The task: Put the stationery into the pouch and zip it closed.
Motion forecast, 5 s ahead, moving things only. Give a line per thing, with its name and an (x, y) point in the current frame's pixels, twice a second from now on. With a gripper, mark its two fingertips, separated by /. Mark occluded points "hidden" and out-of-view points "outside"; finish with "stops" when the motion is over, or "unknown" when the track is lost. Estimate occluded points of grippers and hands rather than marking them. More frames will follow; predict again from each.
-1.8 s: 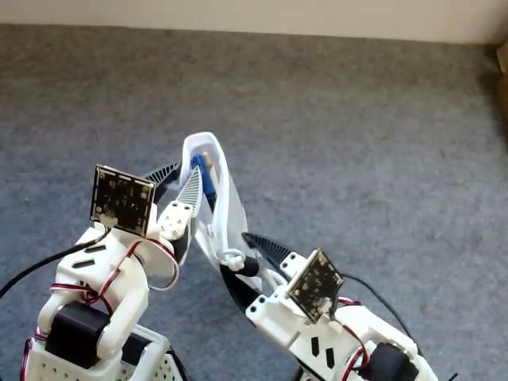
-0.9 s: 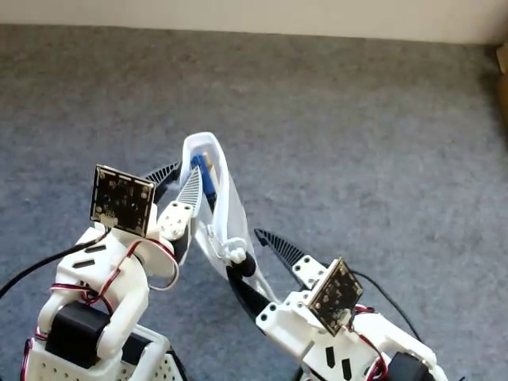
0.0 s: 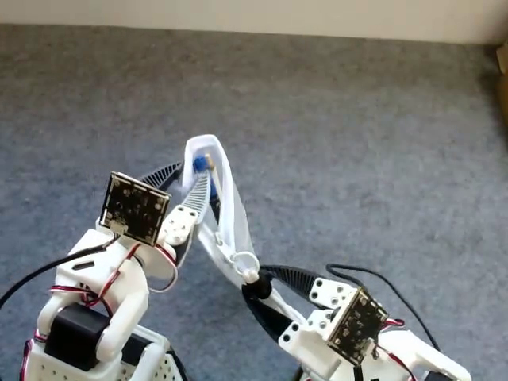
translucent zip pouch: (220, 213) (237, 224) (248, 234) (236, 233) (220, 228) (207, 228) (195, 225) (194, 221) (199, 219) (200, 218) (211, 222)
blue-capped marker: (213, 203) (233, 212) (247, 221) (234, 219) (214, 218) (200, 214) (188, 210) (186, 207) (190, 206) (190, 205) (204, 209)
beige pen: (221, 201) (240, 211) (255, 219) (244, 217) (223, 213) (209, 212) (196, 208) (193, 204) (197, 203) (198, 202) (210, 206)
left gripper: (183, 162)/(208, 171) (209, 182)/(243, 206) (226, 203)/(266, 242) (209, 225)/(249, 269) (189, 242)/(233, 288) (145, 236)/(199, 269) (141, 233)/(190, 262) (147, 236)/(203, 265) (155, 236)/(213, 260) (151, 232)/(215, 255) (103, 179)/(167, 177)
right gripper: (242, 286)/(260, 267) (245, 297)/(259, 276) (247, 306)/(259, 284) (245, 300)/(257, 277) (237, 281)/(250, 260) (215, 255)/(229, 235) (193, 238)/(208, 219) (192, 225)/(208, 208) (199, 224)/(218, 207) (202, 222)/(221, 206) (210, 240)/(229, 225)

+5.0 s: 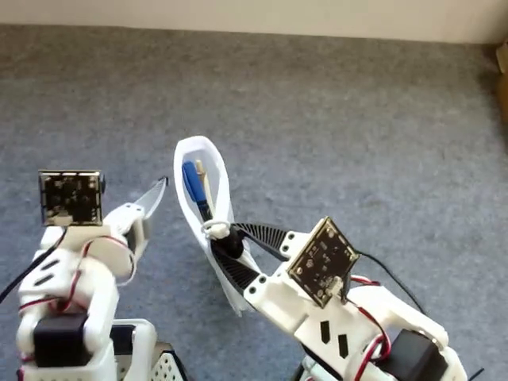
translucent zip pouch: (211, 222) (225, 227) (235, 227) (227, 217) (217, 217) (212, 216) (221, 216) (219, 219) (211, 222) (198, 215) (203, 210)
blue-capped marker: (204, 209) (219, 211) (228, 210) (218, 201) (208, 202) (204, 200) (217, 198) (214, 203) (205, 207) (196, 198) (201, 192)
beige pen: (210, 206) hidden hidden (223, 200) (214, 200) (211, 198) (224, 199) (222, 203) (213, 205) (202, 198) (208, 194)
left gripper: (103, 179)/(167, 177) (135, 181)/(195, 192) (160, 190)/(218, 212) (162, 219)/(222, 248) (164, 234)/(224, 266) (164, 226)/(222, 258) (153, 221)/(213, 255) (166, 226)/(221, 267) (177, 229)/(229, 275) (163, 215)/(218, 251) (164, 205)/(211, 238)
right gripper: (210, 240)/(229, 225) (220, 250)/(238, 233) (228, 250)/(246, 233) (225, 229)/(245, 215) (216, 230)/(237, 215) (215, 229)/(237, 214) (218, 235)/(240, 221) (215, 243)/(236, 227) (212, 250)/(231, 234) (215, 254)/(233, 237) (216, 254)/(233, 237)

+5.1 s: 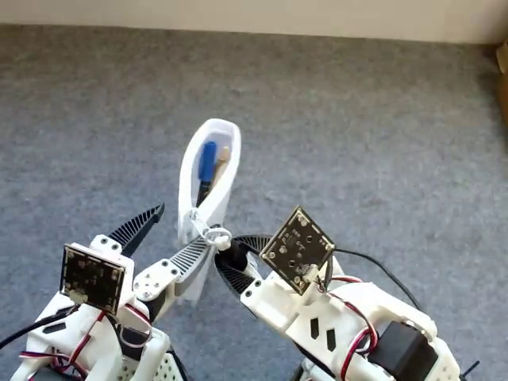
translucent zip pouch: (204, 209) (194, 205) (190, 205) (189, 205) (189, 205) (188, 205) (189, 203) (189, 202) (190, 200) (198, 195) (205, 195)
blue-capped marker: (202, 190) (191, 182) (186, 182) (185, 181) (184, 181) (183, 181) hidden hidden hidden hidden hidden
beige pen: (210, 193) (199, 185) hidden hidden hidden hidden hidden hidden hidden hidden hidden
left gripper: (164, 203)/(210, 235) (162, 210)/(181, 221) (159, 210)/(180, 209) (158, 210)/(180, 208) (158, 210)/(179, 208) (157, 209)/(178, 207) (156, 209)/(177, 206) (156, 209)/(175, 206) (158, 208)/(177, 204) (162, 207)/(181, 205) (166, 208)/(184, 207)
right gripper: (216, 254)/(233, 237) (204, 243)/(222, 227) (182, 208)/(202, 196) (188, 183)/(208, 171) (194, 157)/(213, 147) (200, 131)/(218, 120) (206, 97)/(223, 88) (212, 64)/(227, 56) (224, 60)/(239, 52) (247, 60)/(262, 53) (273, 76)/(289, 70)

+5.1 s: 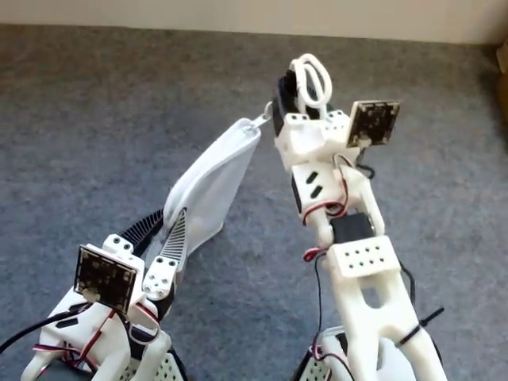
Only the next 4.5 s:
translucent zip pouch: (206, 195) (260, 156) (276, 169) (271, 185) (273, 191) stops
blue-capped marker: hidden (286, 160) (300, 160) (301, 186) (303, 198) stops
beige pen: hidden (274, 190) (271, 192) (258, 208) (257, 215) stops
green and white glue stick: hidden (210, 164) (242, 148) (244, 156) (249, 159) stops
left gripper: (167, 208)/(185, 208) (151, 206)/(198, 216) (153, 202)/(200, 212) (153, 202)/(200, 210) (154, 201)/(190, 207) (156, 196)/(164, 198) (158, 200)/(165, 200) (157, 213)/(164, 212) (154, 232)/(160, 232) (150, 252)/(156, 252)
right gripper: (279, 79)/(294, 73) (346, 115)/(362, 111) (347, 146)/(364, 143) (325, 175)/(356, 175) (321, 194)/(354, 193) (319, 210)/(335, 209) (321, 217)/(334, 216) (322, 230)/(335, 229) (324, 246)/(336, 245) (325, 263)/(336, 262)

